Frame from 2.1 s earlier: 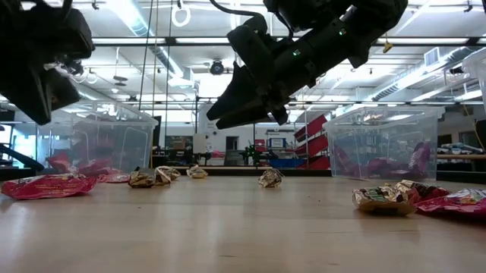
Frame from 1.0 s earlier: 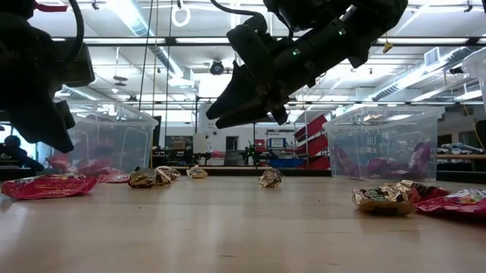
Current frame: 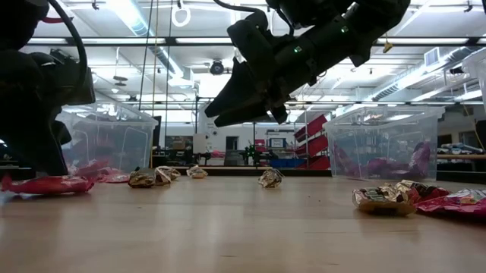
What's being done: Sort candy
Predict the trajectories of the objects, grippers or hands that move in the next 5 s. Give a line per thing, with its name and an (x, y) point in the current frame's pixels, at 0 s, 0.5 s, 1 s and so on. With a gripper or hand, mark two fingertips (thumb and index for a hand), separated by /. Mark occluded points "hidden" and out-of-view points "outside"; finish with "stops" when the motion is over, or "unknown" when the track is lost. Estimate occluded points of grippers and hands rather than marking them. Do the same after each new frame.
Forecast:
pink candy packet: (48, 185) (49, 181) (47, 182) (45, 184) (45, 184) (47, 183) (48, 181) (49, 180) (46, 177) (56, 153) (77, 116)
human hand: outside outside outside outside (477, 136)/(460, 157) (479, 137)/(456, 159) (475, 128)/(454, 147) outside outside outside outside
robot's left gripper: (64, 180)/(60, 175) (60, 191)/(56, 188) (60, 184)/(56, 184) (67, 168)/(61, 168) (69, 166)/(66, 162) (58, 185)/(52, 184) (56, 186)/(51, 186) (53, 187)/(50, 187) (50, 183)/(48, 182) (55, 176)/(52, 174) (67, 158)/(63, 155)

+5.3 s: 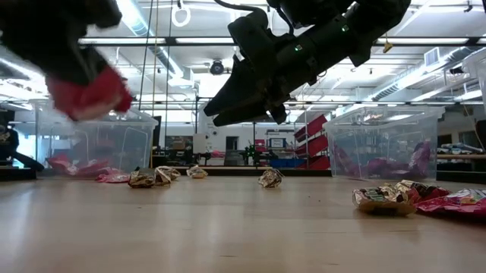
pink candy packet: (90, 94) (119, 25) (129, 6) (133, 10) (136, 23) (132, 47) (130, 67) (129, 86) (127, 103) (126, 117) (131, 125)
robot's left gripper: (101, 102)/(96, 98) (139, 23)/(135, 18) (137, 0)/outside (134, 1)/(134, 0) (137, 23)/(137, 23) (132, 47)/(133, 47) (130, 67)/(131, 67) (129, 86)/(130, 86) (126, 102)/(126, 102) (124, 117)/(124, 117) (130, 124)/(131, 124)

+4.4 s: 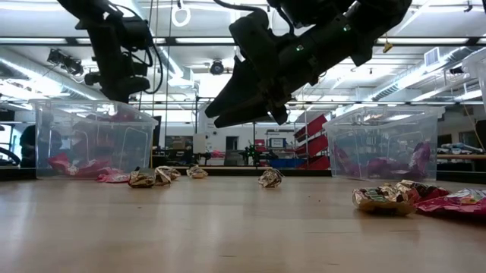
pink candy packet: (125, 115) (131, 124) (133, 133) (132, 134) (132, 151) (131, 168) stops
robot's left gripper: (124, 115)/(124, 115) (131, 123)/(131, 123) (128, 132)/(128, 132) (129, 132)/(130, 132) (128, 132)/(130, 132) (128, 131)/(130, 132) (128, 129)/(130, 130) (127, 116)/(130, 116) (138, 90)/(140, 90) (145, 63)/(146, 61) (141, 48)/(140, 45)

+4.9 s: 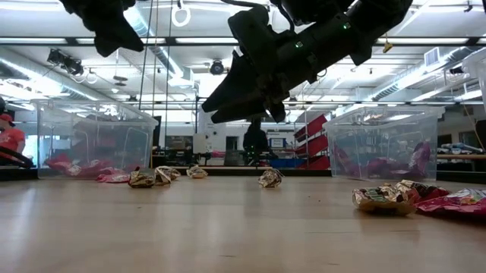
robot's left gripper: (142, 51)/(142, 48) (122, 57)/(120, 53) (96, 117)/(94, 115) (104, 140)/(104, 139) (88, 158)/(88, 157) (97, 154)/(97, 154) (105, 161)/(105, 161) (106, 170)/(106, 170) (105, 177)/(105, 177) (116, 172)/(116, 172) (107, 187)/(107, 187)

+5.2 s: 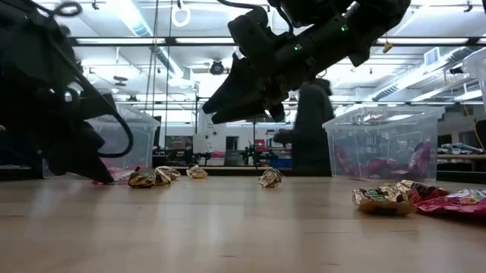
pink candy packet: (112, 177) (66, 183) (66, 184) (66, 184) (68, 181) (71, 178) (74, 173) (83, 152) (110, 77) (128, 48) (118, 59)
robot's left gripper: (98, 192)/(98, 192) (46, 184)/(46, 184) (62, 166)/(62, 166) (58, 169)/(59, 169) (52, 178)/(57, 178) (51, 186)/(56, 187) (51, 187)/(51, 187) (73, 153)/(73, 153) (102, 71)/(102, 71) (119, 45)/(119, 45) (107, 55)/(107, 55)

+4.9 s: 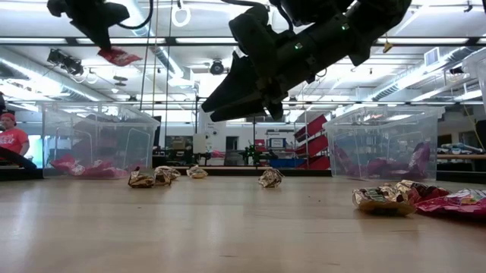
pink candy packet: (119, 57) (111, 68) (107, 96) (105, 121) (113, 132) (116, 136) (112, 147) (107, 161) stops
robot's left gripper: (109, 53)/(109, 53) (102, 62)/(102, 62) (104, 92)/(104, 92) (104, 118)/(104, 118) (108, 125)/(108, 125) (111, 126)/(111, 127) (109, 125)/(112, 128) (112, 103)/(115, 105) (135, 67)/(137, 67) (144, 46)/(145, 45) (140, 43)/(141, 42)
robot's right gripper: (205, 108)/(213, 116) (205, 108)/(213, 116) (205, 106)/(213, 115) (205, 106)/(213, 115) (204, 105)/(213, 114) (204, 105)/(213, 114) (204, 105)/(213, 114) (203, 99)/(211, 109) (252, 43)/(253, 56) (349, 37)/(335, 54) outside/(442, 69)

